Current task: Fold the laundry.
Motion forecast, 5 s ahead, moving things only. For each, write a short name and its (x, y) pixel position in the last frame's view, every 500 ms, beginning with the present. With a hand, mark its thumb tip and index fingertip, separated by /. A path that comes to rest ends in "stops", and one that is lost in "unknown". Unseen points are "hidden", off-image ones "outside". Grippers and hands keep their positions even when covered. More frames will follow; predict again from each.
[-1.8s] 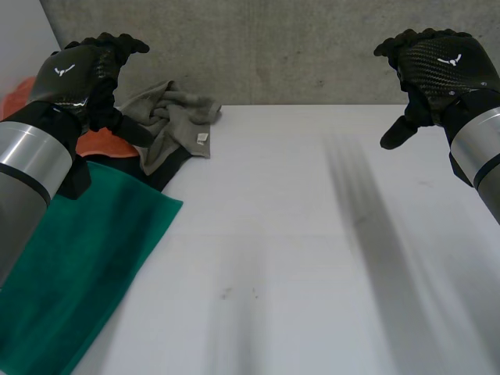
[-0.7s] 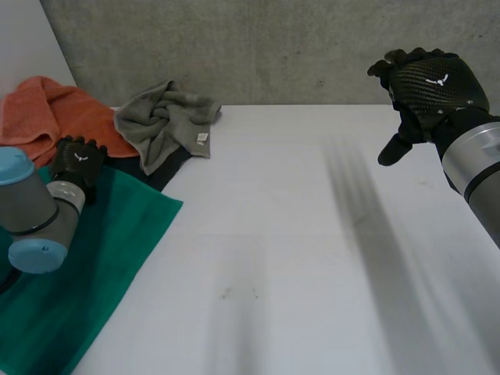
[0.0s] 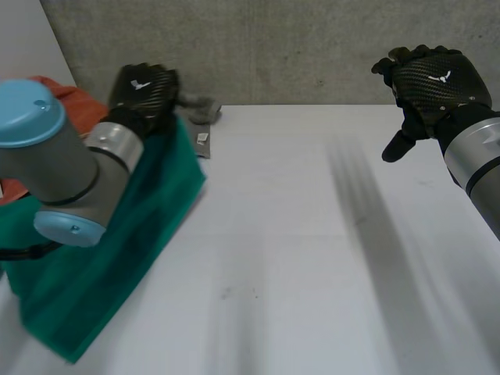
green towel: (100, 230) (187, 247) (205, 250) (208, 248) (258, 232) (292, 221) (294, 220) (297, 219) (297, 219) (299, 217) (302, 216)
left robot hand: (168, 125)/(175, 100) (298, 167)/(327, 92) (175, 232)/(199, 164) (103, 256)/(115, 203) (124, 260)/(142, 200) (145, 265)/(170, 199) (158, 266)/(182, 203) (168, 271)/(190, 213) (170, 263)/(191, 215) (170, 247)/(191, 212) (164, 221)/(180, 195)
right robot hand: (386, 158)/(374, 70) (398, 147)/(389, 58) (355, 245)/(333, 170) (342, 257)/(322, 213) (372, 189)/(356, 145) (383, 208)/(367, 157) (375, 281)/(363, 234) (407, 220)/(392, 187) (409, 232)/(392, 197) (403, 260)/(386, 208) (392, 256)/(379, 218)

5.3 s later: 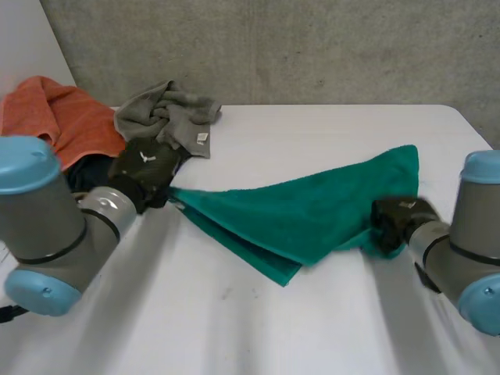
green towel: (303, 216) (305, 214) (312, 154) (316, 102) (298, 224) (291, 236) (291, 236) (291, 236) (297, 222) (307, 198) (306, 194)
left robot hand: (159, 203)/(172, 184) (155, 191)/(167, 171) (144, 136)/(154, 114) (130, 110)/(139, 83) (127, 290)/(152, 250) (173, 228)/(194, 192) (197, 318)/(221, 250) (193, 319)/(216, 264) (167, 289)/(189, 242) (126, 230)/(143, 197) (169, 170)/(181, 150)
right robot hand: (384, 248)/(375, 225) (432, 189)/(417, 166) (453, 116)/(439, 92) (460, 86)/(448, 61) (480, 246)/(457, 221) (439, 197)/(423, 172) (447, 205)/(427, 178) (444, 214)/(425, 187) (462, 195)/(442, 170) (492, 160)/(472, 138) (456, 144)/(439, 121)

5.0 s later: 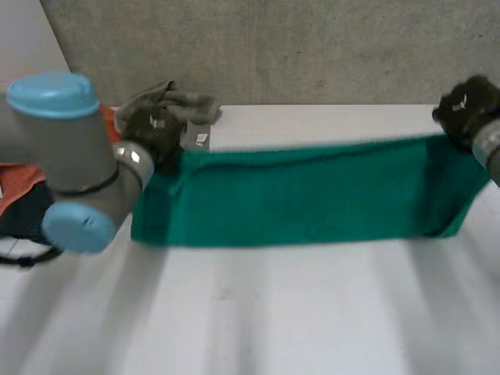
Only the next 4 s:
green towel: (306, 194) (316, 80) (289, 219) (303, 226) (291, 215) (290, 215) (289, 215) (300, 215) (345, 220)
left robot hand: (169, 170)/(181, 150) (153, 86)/(164, 63) (142, 284)/(162, 248) (158, 235)/(175, 203) (170, 196)/(185, 157) (165, 207)/(185, 145) (144, 180)/(157, 130) (143, 192)/(160, 133) (136, 189)/(152, 121)
right robot hand: (456, 144)/(439, 121) (453, 80)/(441, 45) (486, 247)/(462, 217) (452, 207)/(428, 178) (417, 175)/(401, 141) (442, 203)/(422, 144) (449, 236)/(427, 182) (454, 215)/(435, 183) (481, 164)/(467, 133)

